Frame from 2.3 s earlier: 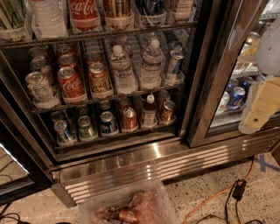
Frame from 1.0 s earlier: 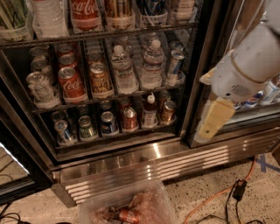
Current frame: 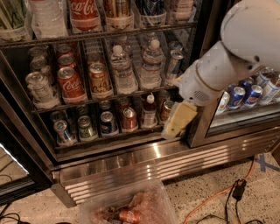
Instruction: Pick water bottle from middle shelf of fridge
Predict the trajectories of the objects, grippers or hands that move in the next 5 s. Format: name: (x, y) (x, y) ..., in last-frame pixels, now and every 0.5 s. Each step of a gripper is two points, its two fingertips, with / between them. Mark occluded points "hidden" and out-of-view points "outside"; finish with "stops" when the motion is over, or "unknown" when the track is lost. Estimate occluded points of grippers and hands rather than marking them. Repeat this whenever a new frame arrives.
robot gripper with yellow fingers: (165, 137)/(173, 82) (139, 131)/(157, 83) (122, 126)/(145, 84) (118, 125)/(144, 84) (115, 123)/(142, 84) (112, 121)/(141, 84) (110, 117)/(141, 84) (106, 115)/(141, 82) (105, 114)/(141, 81) (101, 108)/(138, 77) (99, 104)/(139, 72)

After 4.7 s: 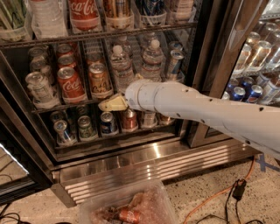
robot gripper with yellow fingers: (99, 106)/(137, 75) (99, 103)/(139, 72) (98, 99)/(140, 71) (98, 96)/(140, 70) (100, 92)/(137, 70) (102, 89)/(135, 70) (104, 88)/(134, 70) (108, 87)/(134, 71) (109, 83)/(133, 69) (109, 80)/(132, 66) (109, 77)/(130, 65)

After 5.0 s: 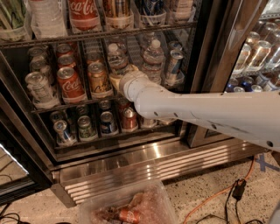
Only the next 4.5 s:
clear water bottle: (120, 68) (118, 67) (117, 67) (116, 66) (115, 65) (114, 63) (109, 63) (103, 67) (103, 74) (109, 77)
clear water bottle: (122, 53) (122, 53) (121, 53) (121, 53) (121, 53) (122, 53) (123, 53) (125, 57) (133, 68) (131, 68)
robot gripper with yellow fingers: (109, 77)/(130, 65) (109, 76)/(129, 65) (108, 76)/(127, 64) (107, 75)/(127, 63) (106, 73)/(126, 62) (104, 72)/(124, 60) (100, 73)/(119, 60) (95, 78)/(115, 64) (96, 87)/(116, 70) (104, 93)/(123, 74)

